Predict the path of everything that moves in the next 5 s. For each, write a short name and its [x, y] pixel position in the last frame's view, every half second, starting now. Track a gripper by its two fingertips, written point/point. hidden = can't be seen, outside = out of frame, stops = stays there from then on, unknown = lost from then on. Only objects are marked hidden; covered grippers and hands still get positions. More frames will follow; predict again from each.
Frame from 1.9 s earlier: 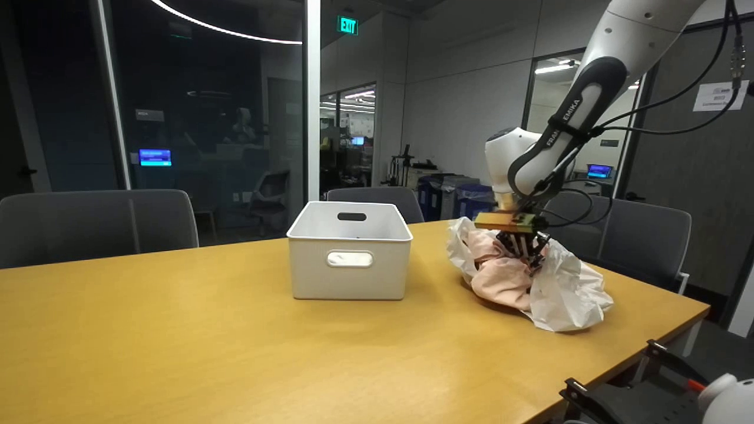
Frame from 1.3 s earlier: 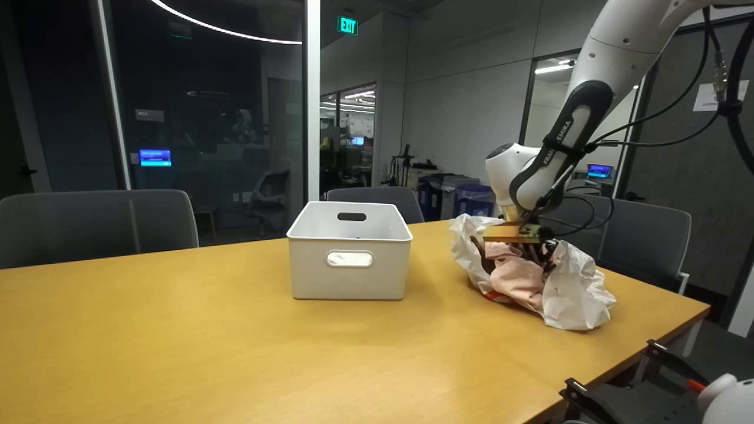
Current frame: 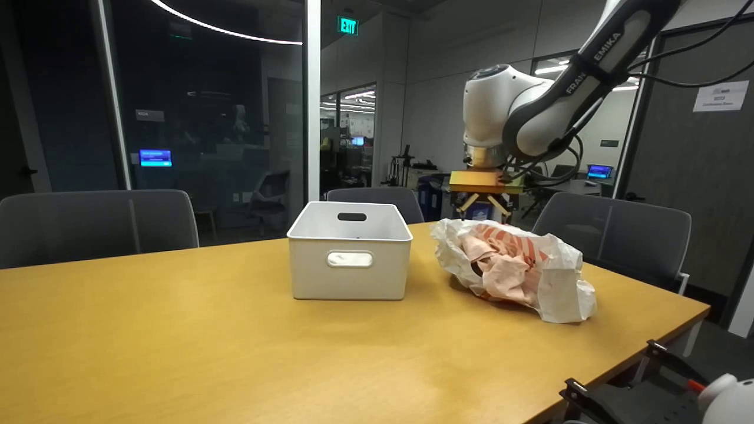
grey-white cloth: [350, 258] [350, 258] [350, 258] [350, 258] [350, 258] [350, 259] [349, 258] [345, 238] [350, 206] [378, 172] [425, 166]
gripper: [502, 222]/[465, 219] [446, 192]/[410, 193] [406, 188]/[373, 191] [391, 214]/[360, 219] [379, 240]/[351, 248] [378, 259]/[354, 268] [367, 262]/[359, 266] [356, 236]/[352, 238] [359, 188]/[355, 189] [386, 148]/[381, 149] [438, 139]/[432, 140]

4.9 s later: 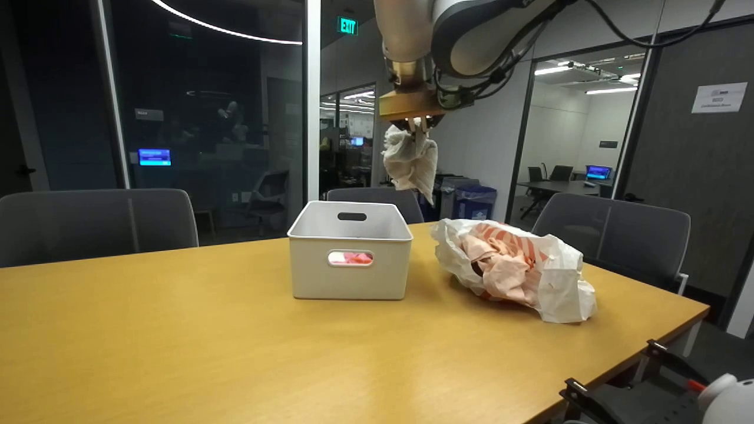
white and red plastic bag: [516, 270] [516, 270] [516, 270] [516, 270] [516, 270] [516, 270] [518, 269] [518, 267] [510, 263] [503, 261] [502, 261]
grey-white cloth: [410, 160] [464, 187] [495, 206] [504, 222] [501, 241] [504, 251] [512, 256] [518, 259] [514, 255] [511, 251] [509, 249]
gripper: [421, 137]/[416, 137] [476, 160]/[469, 160] [510, 183]/[504, 182] [511, 207]/[506, 206] [514, 234]/[509, 233] [518, 249]/[513, 248] [531, 259]/[526, 259] [532, 273]/[527, 273] [533, 271]/[518, 268] [536, 254]/[503, 248] [508, 234]/[473, 228]

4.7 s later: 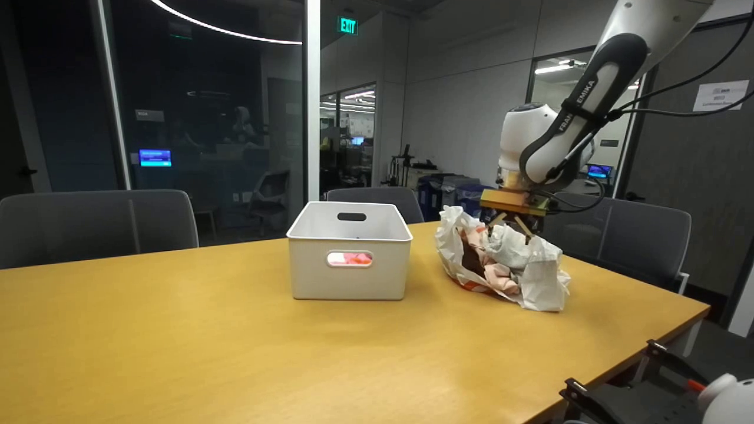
white and red plastic bag: [502, 261] [502, 261] [502, 261] [502, 262] [502, 263] [503, 264] [504, 263] [495, 260] [487, 260] [484, 272] [482, 276]
pale pink cloth: [494, 264] [494, 264] [494, 264] [494, 264] [494, 266] [494, 266] [497, 264] [490, 265] [484, 272] [484, 284] [486, 289]
grey-white cloth: [509, 249] [509, 249] [509, 249] [509, 249] [509, 249] [509, 248] [511, 247] [508, 250] [503, 260] [499, 264] [500, 269]
gripper: [526, 243]/[492, 236] [494, 235]/[459, 230] [485, 243]/[450, 241] [479, 246]/[447, 248] [463, 252]/[447, 253] [454, 253]/[453, 253] [465, 250]/[463, 250] [474, 216]/[472, 216] [481, 194]/[479, 194] [460, 216]/[458, 216] [461, 245]/[453, 244]

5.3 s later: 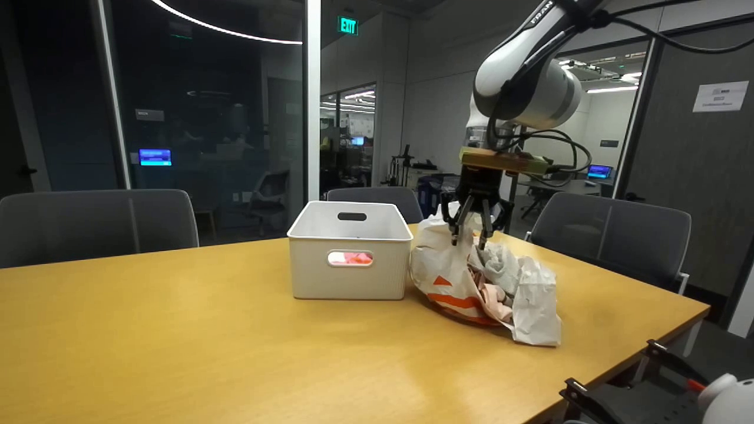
white and red plastic bag: [482, 277] [482, 276] [482, 276] [482, 276] [482, 275] [483, 273] [487, 266] [493, 255] [492, 251] [491, 257] [494, 259]
pale pink cloth: [488, 291] [488, 291] [488, 291] [488, 291] [488, 291] [487, 292] [485, 290] [477, 279] [471, 272] [475, 283] [478, 285]
gripper: [479, 249]/[456, 246] [519, 245]/[473, 240] [554, 264]/[507, 258] [568, 280]/[523, 276] [549, 290]/[529, 287] [533, 285]/[531, 285] [549, 248]/[546, 248] [571, 196]/[568, 196] [573, 186]/[569, 187] [553, 203]/[549, 204] [571, 203]/[535, 206]

